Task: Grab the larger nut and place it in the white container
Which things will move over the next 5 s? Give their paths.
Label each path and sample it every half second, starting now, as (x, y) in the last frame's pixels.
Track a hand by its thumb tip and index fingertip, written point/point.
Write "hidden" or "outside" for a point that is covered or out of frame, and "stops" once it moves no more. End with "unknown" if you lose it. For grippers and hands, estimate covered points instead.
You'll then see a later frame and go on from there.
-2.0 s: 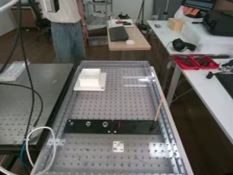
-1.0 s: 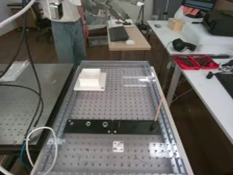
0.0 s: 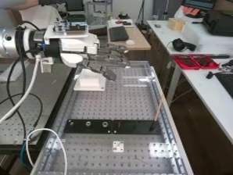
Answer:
five-fingered robot hand: (114, 79)/(128, 67) (104, 113)/(118, 101) (101, 132)/(113, 120) (103, 134)/(115, 123) (104, 137)/(115, 125) (105, 139)/(116, 128) (106, 140)/(116, 129) (107, 139)/(117, 128) (107, 139)/(117, 128) (107, 140)/(116, 130) (108, 140)/(117, 131)
human hand in black glove on the left: outside (63, 15)/(69, 14) (58, 21)/(64, 20) (59, 24)/(65, 23) (60, 26)/(65, 25) (60, 27)/(66, 26) (60, 28)/(66, 27) (60, 28)/(66, 27) (61, 28)/(66, 28) (61, 29)/(67, 29) (62, 30)/(68, 29)

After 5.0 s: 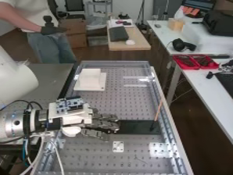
five-fingered robot hand: (108, 140)/(117, 131) (109, 138)/(118, 128) (110, 127)/(118, 116) (111, 114)/(118, 103) (108, 79)/(111, 69) (108, 76)/(110, 68) (108, 74)/(109, 66) (109, 71)/(109, 64) (109, 70)/(113, 62) (105, 67)/(116, 55) (93, 72)/(111, 57)
human hand in black glove on the left: (62, 30)/(68, 29) (62, 29)/(69, 29) (63, 23)/(69, 23) (63, 16)/(69, 15) (64, 14)/(68, 14) (66, 15)/(71, 14) (67, 15)/(73, 15) (68, 16)/(74, 16) outside outside outside

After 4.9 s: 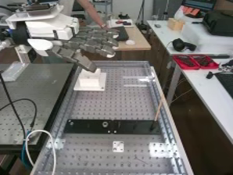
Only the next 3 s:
five-fingered robot hand: (95, 71)/(112, 56) (86, 80)/(106, 64) (89, 77)/(109, 60) (89, 75)/(109, 59) (92, 75)/(112, 59) (93, 73)/(112, 56) (92, 65)/(111, 49)
bare human hand on the right: (107, 33)/(115, 32) (108, 35)/(117, 31) (108, 34)/(116, 32) (108, 34)/(116, 32) (108, 34)/(116, 32) (93, 30)/(98, 32) outside

